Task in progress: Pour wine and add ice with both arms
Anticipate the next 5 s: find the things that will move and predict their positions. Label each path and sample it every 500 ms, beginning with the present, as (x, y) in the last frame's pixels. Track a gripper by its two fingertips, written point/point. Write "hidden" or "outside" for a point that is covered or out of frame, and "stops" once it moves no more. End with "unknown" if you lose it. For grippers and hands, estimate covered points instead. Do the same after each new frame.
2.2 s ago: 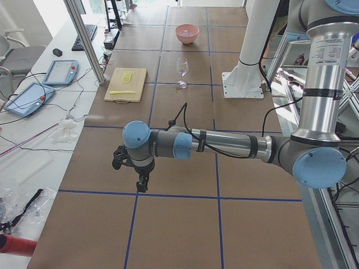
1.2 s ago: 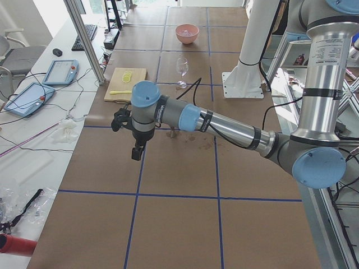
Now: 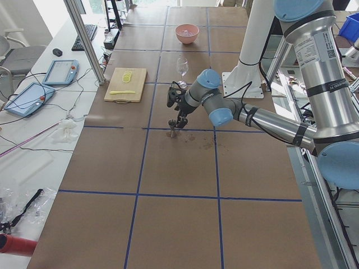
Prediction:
robot's left gripper: (175, 127)/(176, 111) (184, 129)/(183, 114) (186, 127)/(185, 113) (181, 132)/(181, 119) (176, 134)/(176, 122) (173, 134)/(173, 123) (173, 133)/(173, 123) (172, 132)/(172, 124) (171, 133)/(171, 125) stops

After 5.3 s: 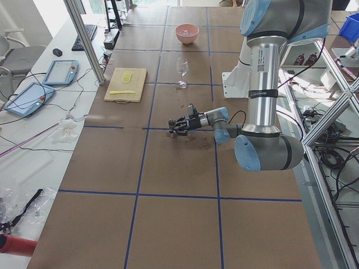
steel jigger: (172, 128) (169, 117) (167, 106) (164, 95) (163, 83) (165, 74) (168, 68) (172, 66) (176, 63) (178, 61) (179, 60)
robot's left gripper: (170, 132)/(170, 127) (167, 125)/(167, 122) (162, 113)/(162, 111) (161, 99)/(161, 96) (159, 86)/(160, 84) (160, 79)/(161, 76) (166, 71)/(167, 69) (172, 66)/(173, 64) (175, 65)/(176, 64) stops
robot's right gripper: outside outside outside (177, 3)/outside (176, 8)/(178, 5) (177, 16)/(179, 13) (181, 21)/(181, 17) (185, 22)/(184, 17) stops

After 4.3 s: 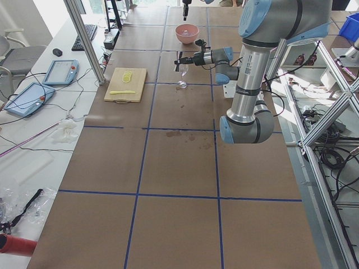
steel jigger: (178, 61) (178, 61) (179, 60) (179, 59) (180, 58) (181, 57) (180, 56) (177, 57) (171, 61) (167, 68) (165, 75)
robot's left gripper: (175, 63)/(176, 64) (175, 62)/(176, 63) (175, 62)/(176, 63) (175, 60)/(176, 62) (176, 58)/(177, 60) (178, 57)/(179, 60) (178, 56)/(179, 59) (174, 56)/(174, 59) (166, 61)/(166, 63) (163, 69)/(164, 71) (161, 76)/(162, 78)
robot's right gripper: (185, 22)/(184, 18) (185, 22)/(184, 18) (185, 22)/(184, 18) (185, 23)/(185, 19) (185, 23)/(185, 19) (185, 23)/(185, 19) (185, 23)/(185, 19) (185, 23)/(184, 19) (185, 27)/(185, 22) (188, 32)/(186, 27) (189, 34)/(187, 29)

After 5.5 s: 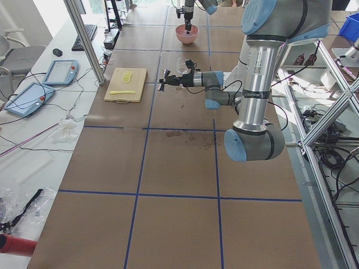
steel jigger: (163, 81) (163, 86) (163, 91) (164, 100) (165, 107) (165, 112) (165, 120) (167, 124) (168, 127) stops
robot's left gripper: (160, 82)/(161, 83) (159, 86)/(160, 87) (159, 92)/(160, 93) (160, 103)/(161, 103) (161, 108)/(162, 107) (163, 116)/(163, 114) (162, 124)/(163, 122) (163, 127)/(163, 125) (166, 130)/(166, 127) (167, 130)/(167, 126) (167, 132)/(169, 123)
robot's right gripper: (188, 35)/(187, 31) (188, 35)/(187, 33) (186, 32)/(185, 30) (184, 27)/(183, 26) (181, 27)/(181, 26) (178, 26)/(178, 25) (176, 24)/(176, 23) (175, 23)/(175, 23) stops

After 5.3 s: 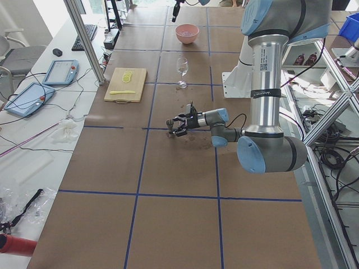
robot's left gripper: (169, 132)/(171, 121) (176, 135)/(179, 124) (185, 133)/(189, 121) (191, 126)/(195, 115) (190, 119)/(194, 108) (185, 111)/(189, 99) (180, 106)/(185, 95) (173, 104)/(179, 93) (158, 95)/(166, 86) (145, 101)/(154, 91) (137, 115)/(145, 103)
robot's right gripper: (173, 24)/(174, 23) (173, 24)/(173, 24) (174, 29)/(174, 29) (179, 39)/(179, 39) (182, 54)/(182, 53) (184, 58)/(184, 57) (185, 59)/(186, 58) (186, 58)/(186, 56) (184, 52)/(185, 48) (174, 38)/(175, 35) (170, 31)/(169, 26)

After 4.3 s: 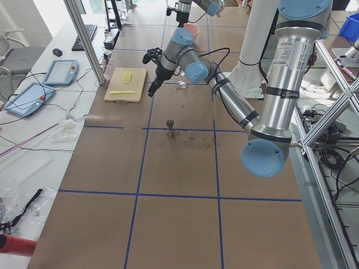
robot's left gripper: (150, 96)/(159, 87) (141, 109)/(150, 98) (129, 129)/(138, 116) (128, 163)/(138, 147) (145, 185)/(153, 167) (156, 195)/(162, 176) (159, 197)/(163, 177) (156, 194)/(160, 173) stops
robot's right gripper: (177, 44)/(179, 41) (171, 34)/(171, 29) (168, 27)/(167, 21) (171, 18)/(169, 13) (175, 8)/(174, 4) (177, 5)/(175, 0) (178, 5)/(177, 0) (179, 4)/(179, 0) stops

